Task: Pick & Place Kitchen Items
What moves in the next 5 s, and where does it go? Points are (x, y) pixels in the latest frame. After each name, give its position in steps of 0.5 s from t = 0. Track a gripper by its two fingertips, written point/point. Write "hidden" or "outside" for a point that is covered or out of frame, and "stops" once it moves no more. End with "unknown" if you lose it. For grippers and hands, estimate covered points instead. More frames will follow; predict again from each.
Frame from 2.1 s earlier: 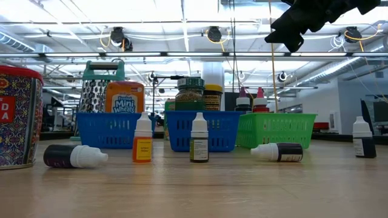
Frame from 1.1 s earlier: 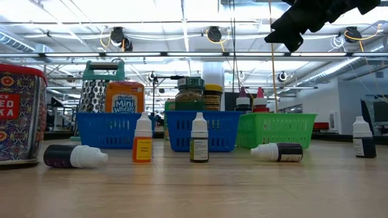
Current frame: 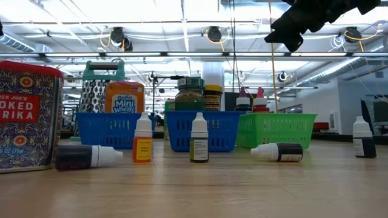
smoked paprika tin: (18, 116) (19, 116) (26, 114) (35, 114) (38, 118) (40, 119) (47, 120) (56, 107) (102, 73) (156, 36) (184, 45)
robot's left gripper: outside (16, 68)/outside (22, 109)/outside (34, 103)/(13, 80) (43, 101)/(29, 87) (47, 98)/(38, 88) (54, 98)/(45, 88) (61, 94)/(53, 85) (98, 37)/(93, 20) (156, 27)/(155, 15) (180, 38)/(181, 30)
robot's right gripper: (271, 27)/(266, 39) (271, 27)/(266, 39) (272, 36)/(267, 47) (268, 30)/(263, 42) stops

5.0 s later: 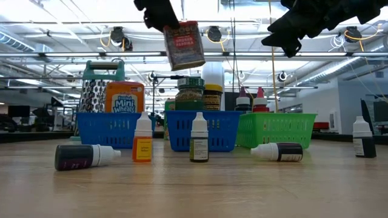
smoked paprika tin: (184, 45) (192, 67) (195, 84) hidden hidden hidden hidden hidden hidden hidden hidden
robot's left gripper: (180, 38)/(181, 30) (187, 58)/(188, 53) (194, 85)/(194, 81) (198, 94)/(197, 90) (199, 94)/(197, 90) (195, 61)/(193, 52) (188, 50)/(183, 38) (187, 44)/(182, 31) (189, 43)/(185, 31) stops
robot's right gripper: (268, 30)/(263, 41) (268, 30)/(263, 41) (268, 30)/(263, 42) (268, 30)/(263, 42) (268, 31)/(263, 42) (275, 41)/(270, 53) (320, 74)/(309, 87) (355, 97)/(339, 110) (371, 100)/(350, 113) (367, 119)/(348, 129) (366, 133)/(348, 143)

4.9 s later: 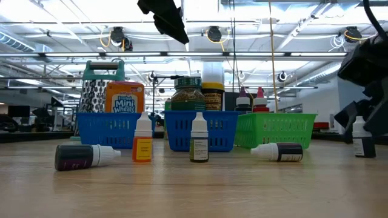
dark blue dropper bottle: (364, 138) (366, 138) (334, 114) (302, 91) (273, 81) (270, 91) (270, 96) hidden hidden hidden hidden
green plastic basket: (276, 131) (276, 131) (276, 131) (276, 131) (276, 131) (276, 131) (276, 131) (276, 131) (276, 131) (274, 131) (255, 131)
blue plastic basket: (201, 131) (201, 131) (201, 131) (201, 131) (201, 131) (201, 131) (201, 131) (201, 131) (201, 131) (201, 131) (182, 130)
green-lidded spice jar: (188, 112) (188, 112) (188, 112) (188, 112) (188, 112) (188, 112) (188, 112) (188, 112) (188, 112) (188, 112) (170, 112)
yellow-lidded dark jar: (210, 105) (210, 105) (210, 105) (210, 105) (210, 105) (210, 105) (210, 105) (210, 105) (210, 105) (210, 105) (195, 105)
robot's right gripper: (366, 129)/(347, 138) (355, 131)/(349, 135) (343, 97)/(336, 102) (296, 57)/(293, 61) (267, 73)/(266, 76) (263, 85)/(263, 88) (263, 85)/(262, 89) (266, 71)/(263, 78) (294, 65)/(284, 74) (315, 91)/(303, 100) (297, 121)/(285, 127)

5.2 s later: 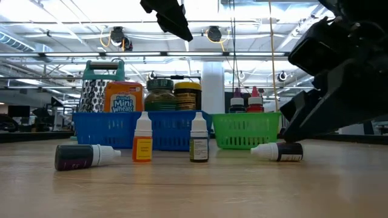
dark red dropper bottle: (278, 152) (263, 154) (265, 154) (267, 154) (268, 154) (266, 154) (265, 154) (265, 154) (265, 154) (265, 154) (261, 153)
robot's left gripper: (194, 40)/(189, 28) (194, 40)/(189, 28) (194, 40)/(189, 28) (194, 38)/(192, 22) (214, 17)/outside (239, 74)/(266, 36) (267, 61)/(301, 24) (245, 118)/(284, 98) (246, 131)/(286, 114) (242, 163)/(283, 154) (240, 170)/(280, 164)
robot's right gripper: (302, 132)/(289, 138) (295, 145)/(284, 148) (290, 136)/(279, 140) (295, 145)/(284, 149) (319, 153)/(306, 156) (359, 116)/(346, 120) (367, 122)/(354, 126) (367, 119)/(354, 123) stops

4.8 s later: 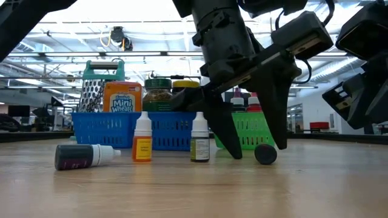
dark red dropper bottle: (265, 154) (255, 152) (250, 145) (244, 120) (237, 91) (232, 87) (244, 83) hidden hidden hidden hidden
robot's left gripper: (242, 164)/(283, 155) (243, 176)/(262, 175) (251, 162)/(257, 162) (242, 119)/(247, 118) (238, 86)/(242, 85) (232, 91)/(236, 91) (244, 87)/(248, 87) (231, 101)/(244, 100) (230, 99)/(246, 99) (231, 92)/(245, 92) (226, 87)/(236, 83)
robot's right gripper: (366, 118)/(353, 123) (366, 119)/(353, 123) (366, 119)/(353, 123) (366, 119)/(353, 123) (361, 120)/(349, 124) (360, 120)/(348, 124) (354, 119)/(343, 123) stops

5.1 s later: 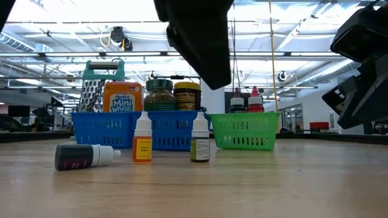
green-label dropper bottle: (200, 138) (200, 138) (200, 138) (200, 138) (194, 139) (191, 138) (199, 131) (221, 96) (234, 78) (238, 82) (255, 101)
robot's left gripper: (221, 87)/(229, 83) (210, 89)/(215, 86) (205, 106)/(208, 105) (213, 117)/(217, 117) (205, 144)/(207, 144) (203, 149)/(205, 149) (209, 146)/(211, 147) (232, 111)/(235, 109) (244, 84)/(245, 83) (245, 88)/(247, 87) (251, 86)/(257, 82)

